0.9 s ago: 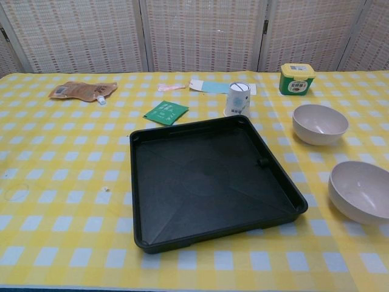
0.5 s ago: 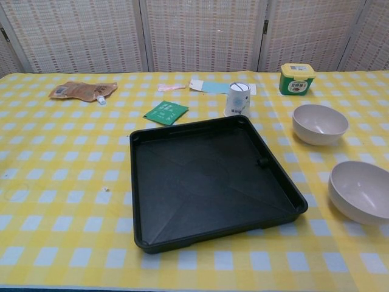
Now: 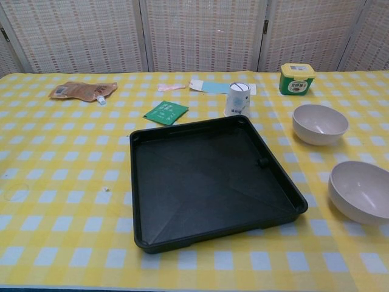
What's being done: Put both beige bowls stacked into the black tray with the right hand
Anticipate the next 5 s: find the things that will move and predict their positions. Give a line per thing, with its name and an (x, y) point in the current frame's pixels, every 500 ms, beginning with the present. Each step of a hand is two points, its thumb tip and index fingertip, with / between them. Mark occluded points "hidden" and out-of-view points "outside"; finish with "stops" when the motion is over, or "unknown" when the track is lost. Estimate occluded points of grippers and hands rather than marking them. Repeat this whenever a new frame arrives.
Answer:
beige bowl: (364, 192) (364, 192) (364, 192) (367, 186) (367, 163) (294, 139) (227, 153) (210, 162) stops
right hand: outside outside outside (388, 217)/(388, 205) (388, 196)/(388, 185) (318, 168)/(321, 159) (248, 177)/(251, 169) (237, 177)/(208, 153) (290, 144)/(256, 105) (343, 130)/(322, 109) (336, 139)/(326, 129)

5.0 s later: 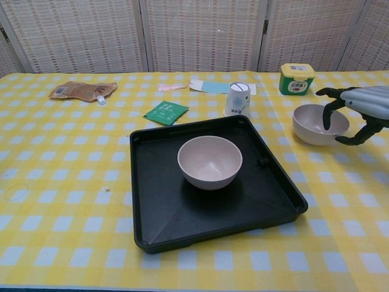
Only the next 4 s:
beige bowl: (320, 124) (318, 123) (303, 104) (250, 111) (221, 130) (218, 145) (211, 152) (210, 155) (210, 156)
right hand: (336, 139)/(326, 129) (326, 139)/(326, 131) (315, 127)/(316, 120) (265, 136)/(267, 128) (238, 156)/(239, 147) (236, 170)/(236, 162) (230, 173)/(228, 164) (262, 151)/(236, 120) outside

